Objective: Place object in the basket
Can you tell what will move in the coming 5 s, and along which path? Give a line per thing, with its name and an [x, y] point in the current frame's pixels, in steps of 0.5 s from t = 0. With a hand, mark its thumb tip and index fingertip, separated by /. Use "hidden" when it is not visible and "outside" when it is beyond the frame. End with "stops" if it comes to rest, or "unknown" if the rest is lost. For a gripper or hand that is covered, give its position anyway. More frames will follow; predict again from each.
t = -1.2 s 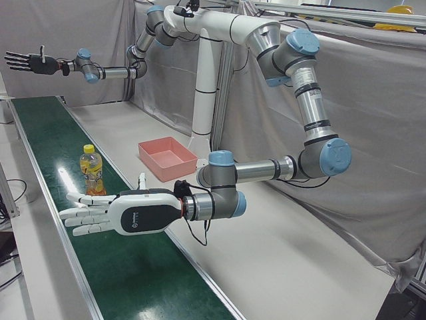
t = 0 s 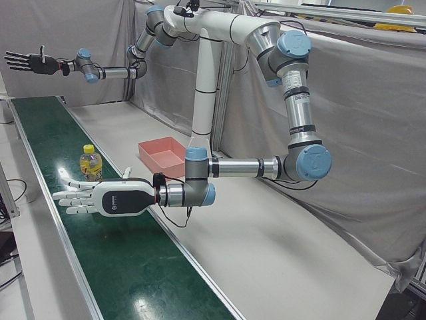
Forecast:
yellow-capped drink bottle: [93, 175] [92, 174] [92, 174] [99, 165] [110, 152] [120, 139] [139, 136] [154, 137] [161, 137] [168, 141] [170, 152]
right robot hand: [129, 168]/[62, 179] [123, 163]/[63, 172] [117, 158]/[65, 165] [119, 148]/[76, 154] [124, 138]/[92, 141] [130, 127]/[107, 128] [145, 125]/[128, 126] [159, 127]/[143, 128] [167, 127]/[150, 128] [174, 126]/[153, 128] [182, 121]/[141, 126]

